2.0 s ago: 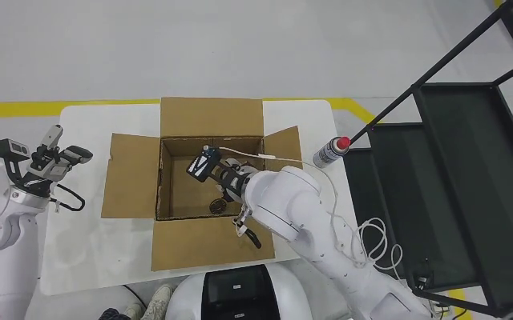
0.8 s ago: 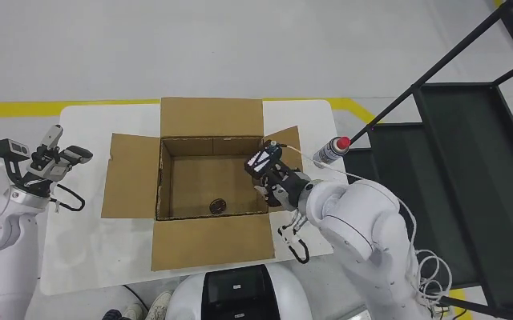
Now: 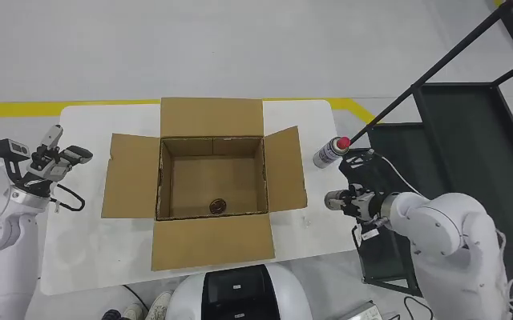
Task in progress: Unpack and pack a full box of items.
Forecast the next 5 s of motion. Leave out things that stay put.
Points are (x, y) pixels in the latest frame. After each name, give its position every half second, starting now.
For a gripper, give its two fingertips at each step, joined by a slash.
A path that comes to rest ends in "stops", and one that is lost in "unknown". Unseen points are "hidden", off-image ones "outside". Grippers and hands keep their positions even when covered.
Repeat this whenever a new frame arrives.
robot's right gripper: (331, 202)/(346, 196) (324, 206)/(338, 201) (321, 194)/(335, 190) (321, 194)/(334, 191) (324, 196)/(337, 195) (325, 200)/(337, 199) (314, 203)/(349, 199) (323, 199)/(360, 189) (292, 183)/(331, 154) (246, 188)/(281, 151) (237, 191)/(270, 154)

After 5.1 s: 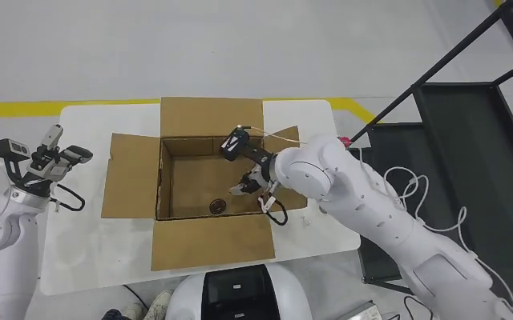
round metal flange with holes: (218, 206) (218, 206) (218, 206) (218, 206) (218, 207) (218, 208) (218, 208) (218, 208) (214, 206) (207, 194) (195, 183)
robot's right gripper: (230, 195)/(260, 156) (216, 203)/(244, 166) (216, 203)/(244, 166) (216, 203)/(244, 166) (215, 203)/(243, 165) (213, 218)/(230, 177) (215, 219)/(226, 180) (219, 214)/(223, 195) (218, 205)/(218, 204) (208, 192)/(208, 191) (200, 183)/(200, 182)

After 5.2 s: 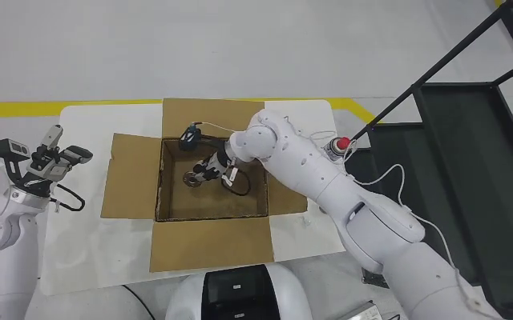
round metal flange with holes: (192, 179) (194, 177) (194, 177) (192, 174) (219, 171) (260, 174) (273, 184) (287, 194) (324, 211) (323, 222) (318, 227)
robot's right gripper: (196, 179)/(197, 178) (199, 177)/(199, 177) (199, 177)/(199, 177) (198, 177)/(199, 176) (218, 167)/(218, 167) (274, 181)/(275, 181) (278, 185)/(278, 184) (298, 203)/(298, 202) (341, 216)/(341, 216) (327, 224)/(327, 224) (321, 231)/(321, 231)

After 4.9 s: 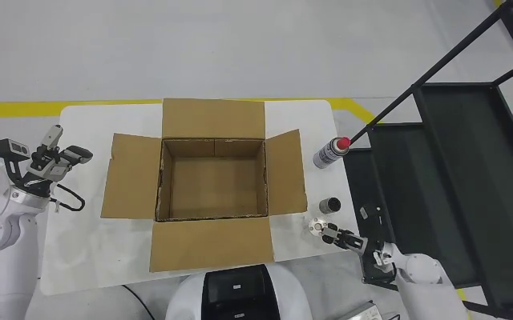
robot's right gripper: (321, 229)/(321, 230) (320, 234)/(320, 234) (321, 229)/(321, 230) (327, 225)/(328, 233) (346, 224)/(342, 231) (335, 230)/(348, 225) (323, 220)/(352, 212) (318, 224)/(351, 213) (308, 233)/(342, 220) (305, 234)/(339, 221) (314, 227)/(328, 222)

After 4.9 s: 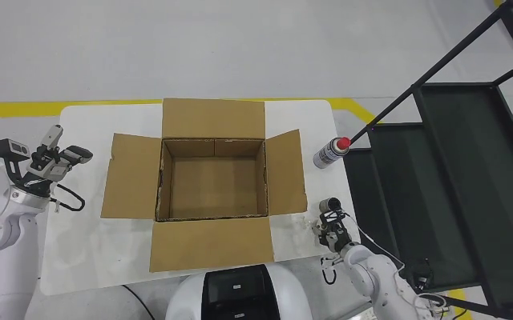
round metal flange with holes: (321, 227) (339, 228) (339, 194) (297, 182) (276, 185) (260, 188) (249, 177) (224, 172) (216, 175) (220, 179) (222, 182)
robot's right gripper: (313, 228)/(328, 222) (328, 229)/(342, 225) (325, 196)/(343, 188) (285, 188)/(301, 175) (256, 194)/(271, 178) (253, 198)/(267, 181) (243, 190)/(249, 169) (217, 188)/(218, 167) (214, 187)/(215, 169) (216, 190)/(218, 174) (221, 191)/(224, 175)

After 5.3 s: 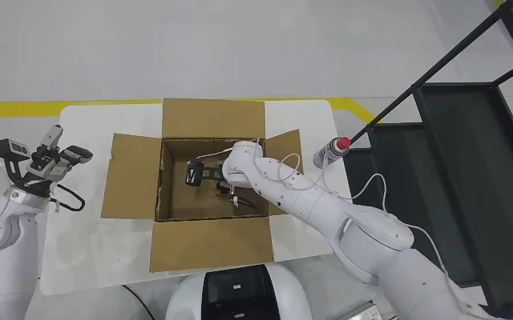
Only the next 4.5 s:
short metal cylinder: hidden hidden hidden (329, 206) (329, 206) (329, 206) (329, 206) (333, 203) (336, 199) (341, 176)
robot's right gripper: (218, 197)/(223, 164) (208, 196)/(219, 148) (248, 199)/(276, 145) (301, 192)/(340, 158) (315, 200)/(355, 180) (313, 203)/(349, 191) (310, 209)/(344, 199) (315, 207)/(338, 201) (321, 204)/(334, 199) (338, 184)/(355, 177)

